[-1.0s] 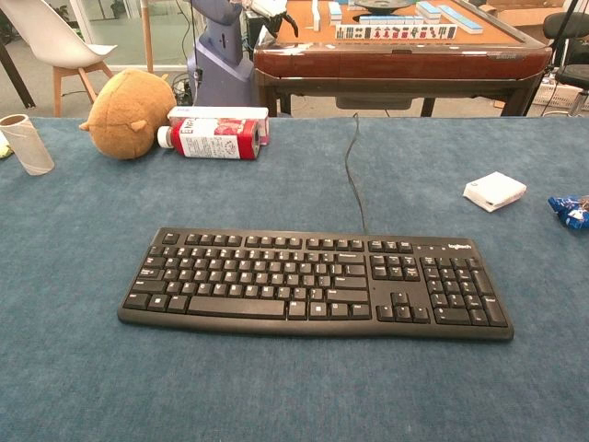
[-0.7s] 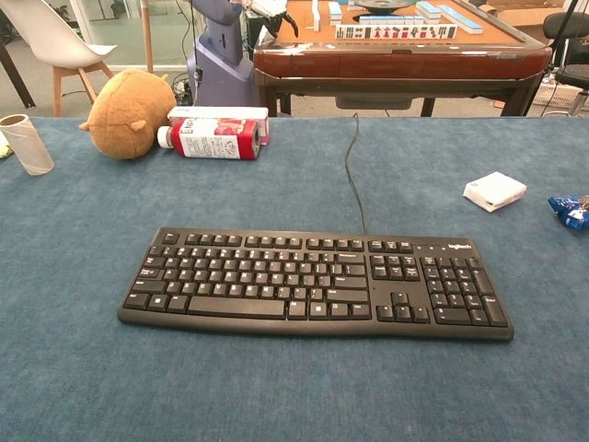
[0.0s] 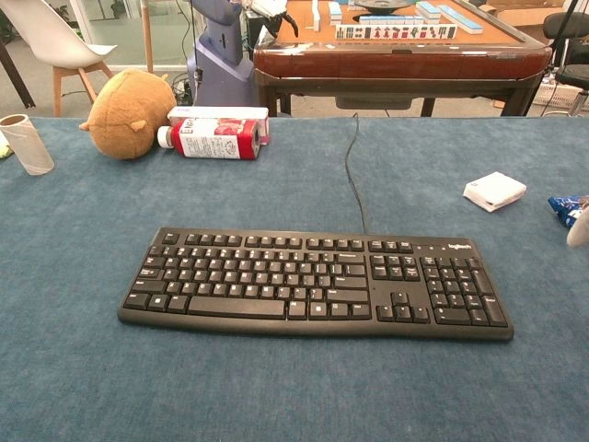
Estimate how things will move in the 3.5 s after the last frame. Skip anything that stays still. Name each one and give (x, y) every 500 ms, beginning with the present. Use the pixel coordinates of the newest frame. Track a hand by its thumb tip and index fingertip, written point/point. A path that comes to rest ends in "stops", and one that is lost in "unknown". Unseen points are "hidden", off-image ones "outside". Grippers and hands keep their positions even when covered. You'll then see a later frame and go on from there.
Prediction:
robot hand: (587, 235)/(572, 242) (566, 274)/(518, 284) (546, 288)/(502, 300) (543, 294)/(500, 304) (540, 300)/(498, 311) (559, 276)/(525, 286) (587, 238)/(567, 246) outside

